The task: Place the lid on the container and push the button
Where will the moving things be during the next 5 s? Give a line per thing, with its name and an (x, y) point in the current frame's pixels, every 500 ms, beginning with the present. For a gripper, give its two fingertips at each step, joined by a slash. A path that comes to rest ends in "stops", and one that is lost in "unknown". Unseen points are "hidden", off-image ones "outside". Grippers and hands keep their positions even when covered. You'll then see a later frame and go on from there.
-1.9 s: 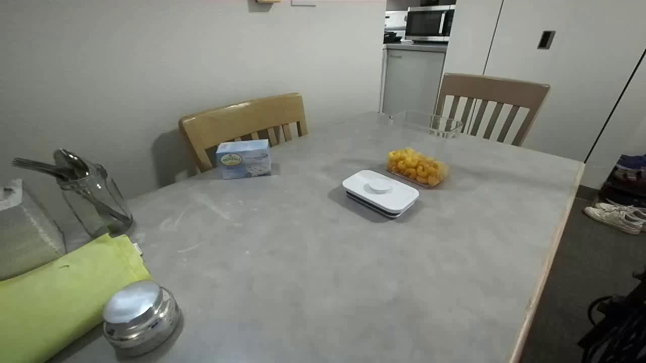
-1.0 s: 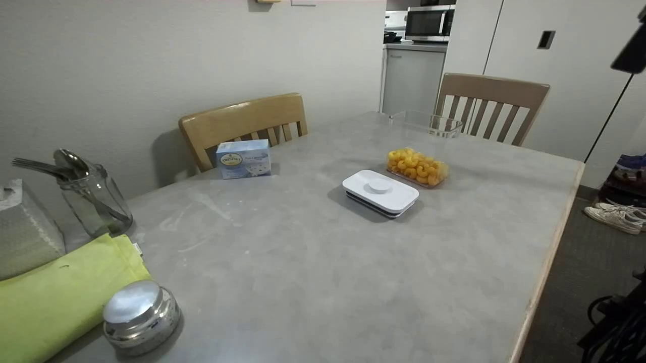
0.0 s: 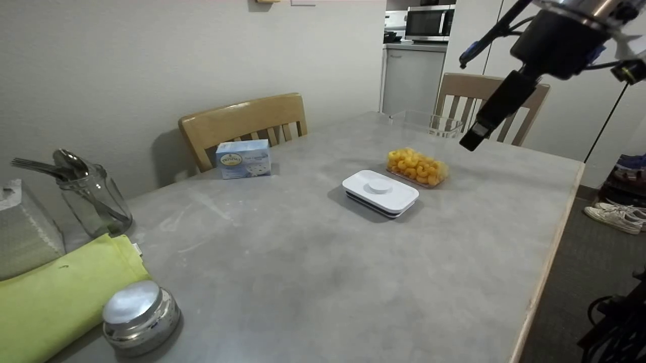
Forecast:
gripper: (479, 133)/(467, 145) (472, 135)/(460, 147) (458, 119)/(442, 128) (426, 119)/(406, 129) (414, 126)/(393, 137) (413, 126)/(392, 138) (396, 134)/(377, 150) (390, 142)/(373, 162) (400, 151)/(384, 172) stops

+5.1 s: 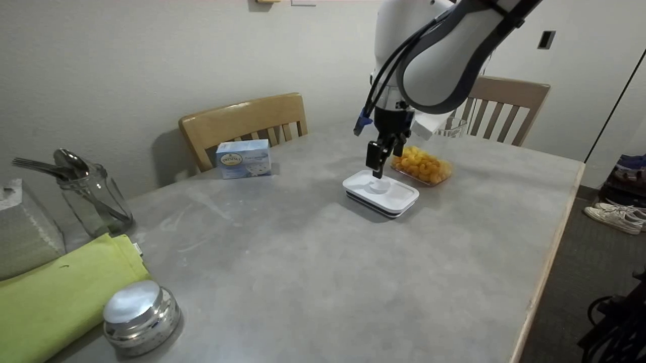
gripper: (395, 155)/(378, 175) (387, 163)/(366, 179) (402, 172)/(380, 187) (392, 179)/(372, 190) (390, 176)/(372, 188) (392, 184)/(375, 196) (390, 181)/(374, 195) (389, 181)/(373, 195) (388, 180)/(372, 193) (389, 177)/(372, 189) (389, 179)/(376, 188)

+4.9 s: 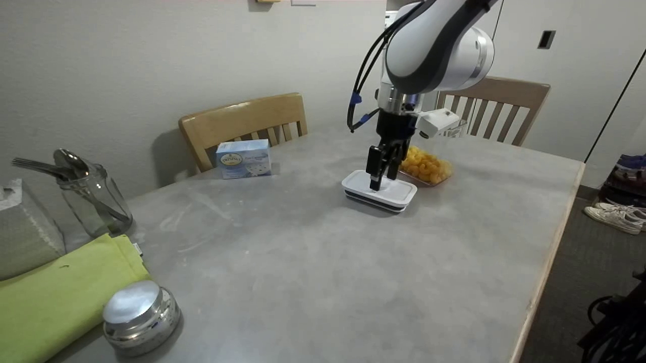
white rectangular lid with button: (378, 192) (378, 189) (380, 171) (383, 129) (387, 88) (412, 95) (435, 99) (446, 99) (436, 108) (427, 111) (435, 113)
gripper: (390, 178)/(375, 188) (386, 180)/(377, 187) (383, 166)/(373, 173) (375, 117)/(364, 122) (394, 79)/(379, 85) (429, 77)/(410, 83) (443, 93)/(426, 97) (457, 91)/(445, 93) (442, 103)/(433, 107) (430, 103)/(421, 108) (444, 105)/(431, 110)

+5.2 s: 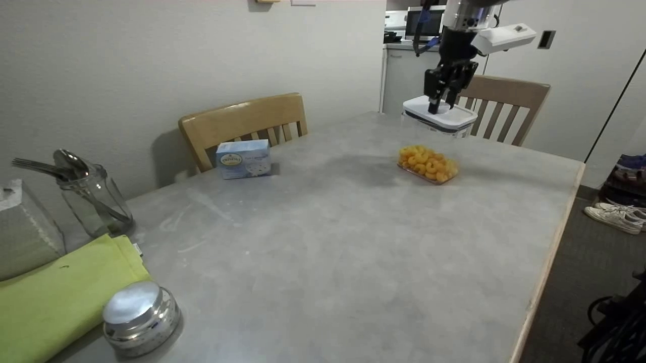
gripper: (447, 107)/(434, 112) (448, 115)/(434, 119) (439, 115)/(428, 118) (441, 113)/(431, 118) (440, 102)/(425, 109) (435, 104)/(426, 107) (435, 113)/(435, 113) (436, 117)/(436, 117) (429, 100)/(429, 101) (426, 76)/(420, 77) (436, 79)/(417, 84)

